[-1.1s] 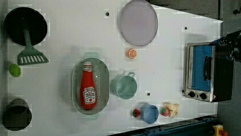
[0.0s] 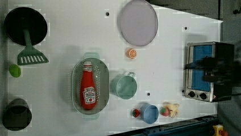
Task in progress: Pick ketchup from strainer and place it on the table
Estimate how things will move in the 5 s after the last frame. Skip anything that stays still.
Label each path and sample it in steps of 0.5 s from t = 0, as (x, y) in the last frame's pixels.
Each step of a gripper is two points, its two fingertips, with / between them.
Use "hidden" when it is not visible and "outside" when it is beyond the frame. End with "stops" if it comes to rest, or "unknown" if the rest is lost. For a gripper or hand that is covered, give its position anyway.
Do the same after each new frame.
red ketchup bottle: (88, 87) (88, 87) (88, 87) (88, 87) (88, 87) (92, 86) (97, 85) (102, 83) (120, 77) (152, 54) (181, 42)
green oval strainer: (91, 86) (91, 86) (91, 86) (91, 86) (91, 86) (91, 84) (92, 82) stops
black robot gripper: (185, 67)/(203, 79) (136, 91)/(150, 93) (99, 99)/(107, 105) (91, 100)/(99, 104) (84, 101)/(93, 102) (87, 99)/(95, 100) (90, 97)/(98, 98) (94, 96)/(102, 97) (110, 89)/(117, 91) (143, 63)/(151, 67) (174, 48)/(186, 56)

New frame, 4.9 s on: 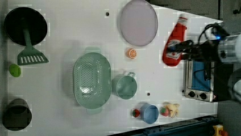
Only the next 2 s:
red ketchup bottle: (175, 42) (191, 49) (182, 60) (166, 65) (159, 68)
black robot gripper: (168, 48)/(180, 57) (184, 53)/(196, 61) (176, 63)/(187, 71) (163, 67)/(173, 74) (158, 68)/(169, 77)

